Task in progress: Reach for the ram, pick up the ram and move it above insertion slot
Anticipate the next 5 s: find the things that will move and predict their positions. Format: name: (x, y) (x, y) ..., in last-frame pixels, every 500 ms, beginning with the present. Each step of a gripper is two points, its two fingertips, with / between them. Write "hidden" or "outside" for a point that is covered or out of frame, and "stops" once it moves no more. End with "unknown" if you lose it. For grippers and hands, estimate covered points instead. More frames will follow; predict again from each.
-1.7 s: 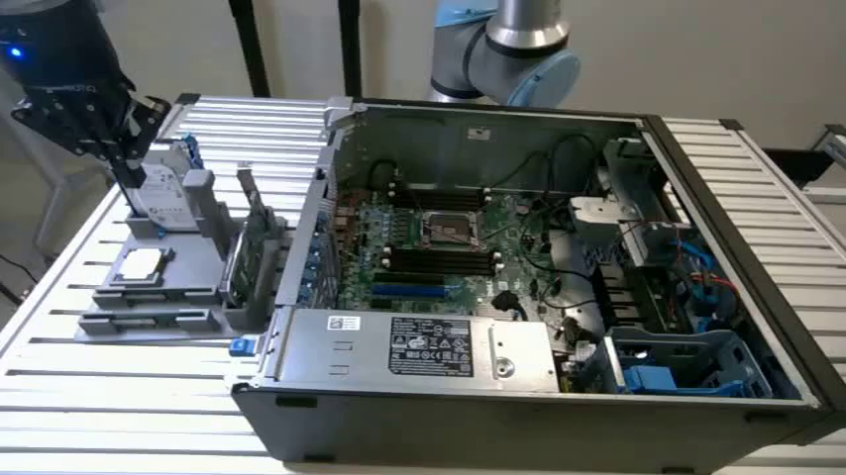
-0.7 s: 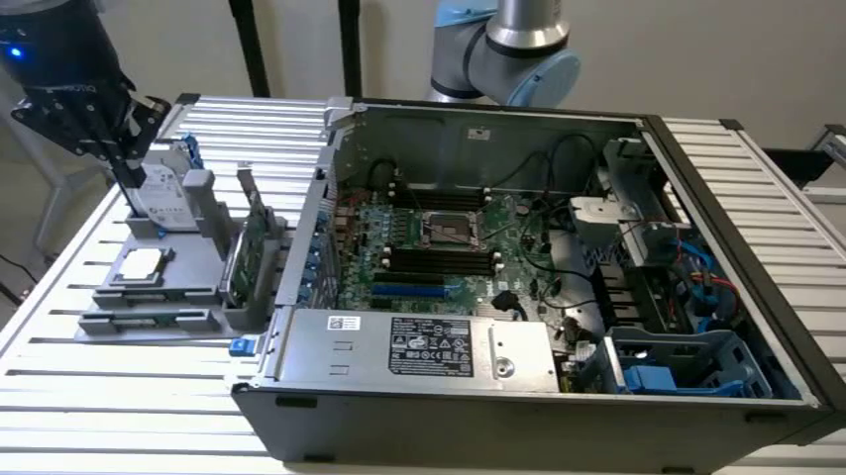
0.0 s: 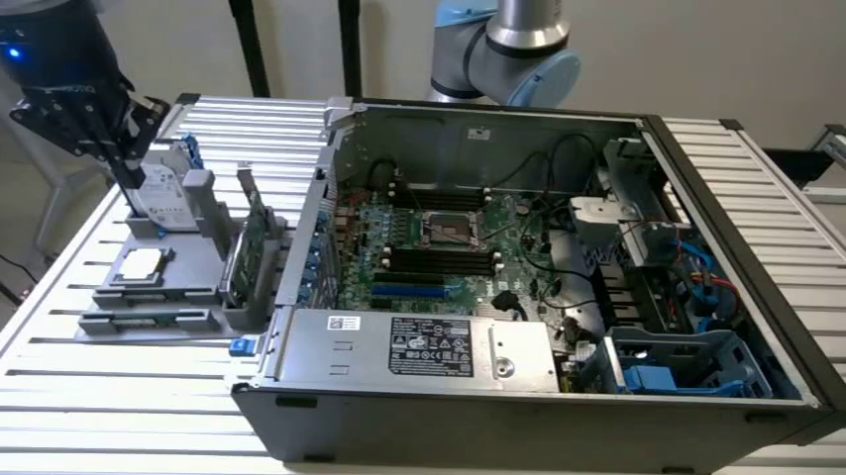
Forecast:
gripper: (139, 183)/(138, 183) (134, 193)/(133, 193) (127, 209)/(127, 209) (124, 222)/(123, 222) stops

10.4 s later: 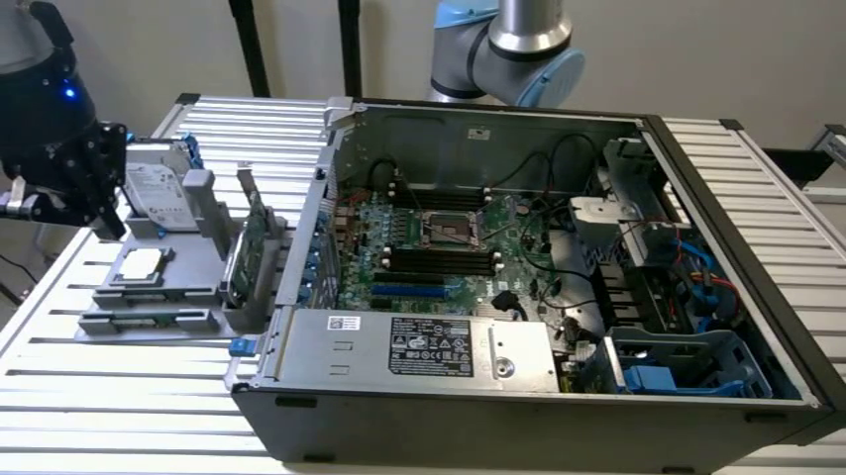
gripper: (116, 237)/(116, 238) (117, 239)/(117, 239) (117, 241)/(117, 241) (114, 239)/(112, 243) (113, 236)/(106, 252) (118, 239)/(110, 260) (123, 244)/(116, 265) (127, 250)/(121, 270) (131, 256)/(125, 276) (134, 261)/(129, 282) (136, 267)/(132, 287)

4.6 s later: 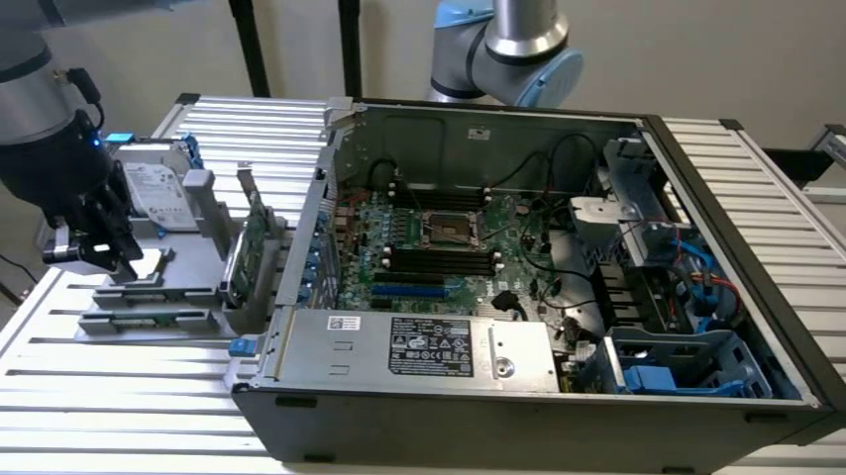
gripper: (134, 263)/(130, 283) (137, 268)/(132, 288) (139, 274)/(134, 294) (141, 282)/(135, 302) (142, 290)/(136, 310) (144, 295)/(138, 316) (147, 300)/(141, 321) (150, 305)/(144, 326) (153, 310)/(147, 330) (153, 315)/(149, 329) (151, 321)/(150, 323)

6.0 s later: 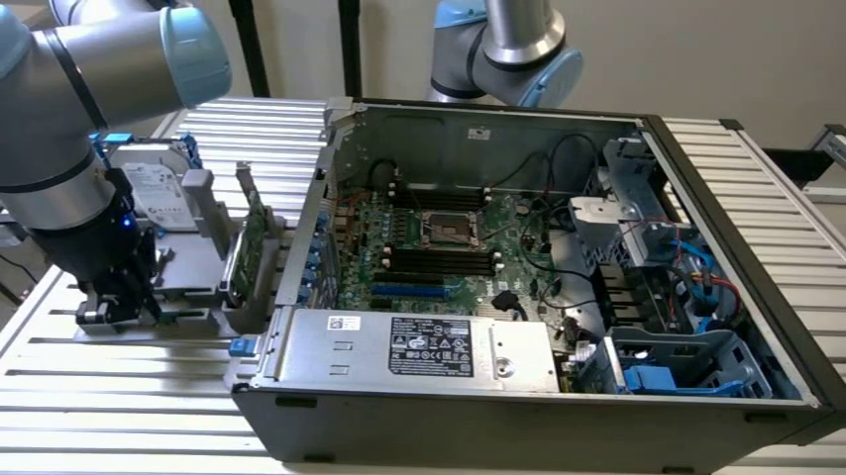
green RAM stick: (147, 321) (147, 321) (147, 321) (146, 319) (144, 315) (141, 308) (137, 300) (132, 290) (131, 279) (132, 266) (140, 251)
gripper: (151, 321)/(150, 323) (152, 321)/(151, 323) (152, 321)/(151, 323) (151, 319)/(150, 322) (150, 317)/(149, 319) (148, 313)/(147, 315) (145, 306)/(144, 308) (140, 295)/(139, 297) (137, 282)/(136, 284) (141, 268)/(140, 271) (151, 253)/(150, 256)

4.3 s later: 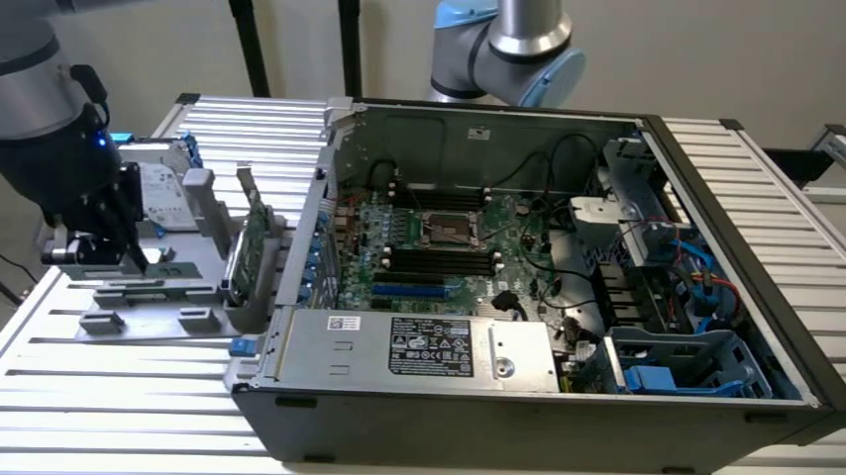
green RAM stick: (130, 272) (136, 258) (147, 241) (159, 225) (168, 208) (180, 192) (202, 189) (227, 188) (254, 186) (280, 184) (296, 183)
gripper: (139, 274)/(138, 276) (147, 259)/(146, 262) (158, 244)/(158, 246) (173, 227)/(172, 229) (186, 208)/(185, 211) (198, 190)/(198, 192) (222, 185)/(222, 187) (249, 184)/(248, 186) (275, 183)/(275, 185) (303, 181)/(303, 184) (330, 180)/(330, 182)

